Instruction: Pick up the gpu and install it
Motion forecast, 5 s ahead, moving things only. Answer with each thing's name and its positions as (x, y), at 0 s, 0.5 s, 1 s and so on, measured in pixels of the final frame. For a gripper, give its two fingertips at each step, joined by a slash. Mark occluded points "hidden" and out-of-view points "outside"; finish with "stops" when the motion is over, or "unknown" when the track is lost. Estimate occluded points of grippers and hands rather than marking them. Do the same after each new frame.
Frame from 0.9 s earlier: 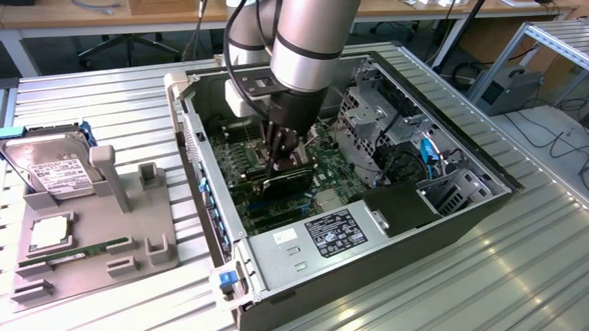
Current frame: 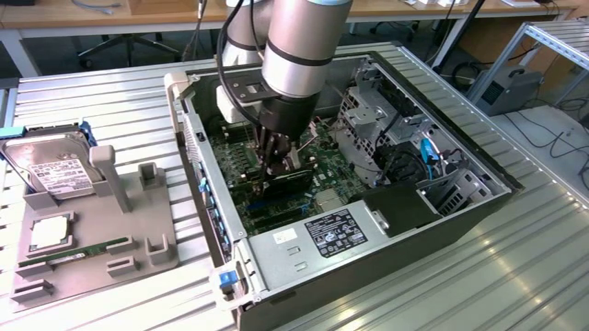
gripper: (267, 178)/(267, 178) (266, 178)/(266, 178) (266, 179)/(266, 179) (265, 179)/(265, 179) (264, 180)/(264, 180) (262, 181)/(262, 181) (262, 181)/(262, 181) (262, 179)/(262, 179) (267, 175)/(267, 175) (276, 173)/(276, 173) (284, 171)/(285, 171)

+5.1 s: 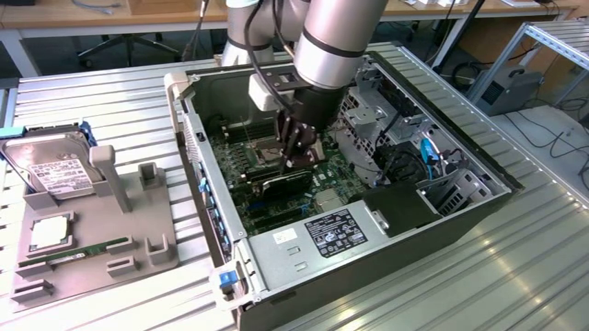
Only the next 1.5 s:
gripper: (286, 170)/(286, 170) (293, 168)/(294, 168) (298, 167)/(299, 167) (299, 166)/(299, 167)

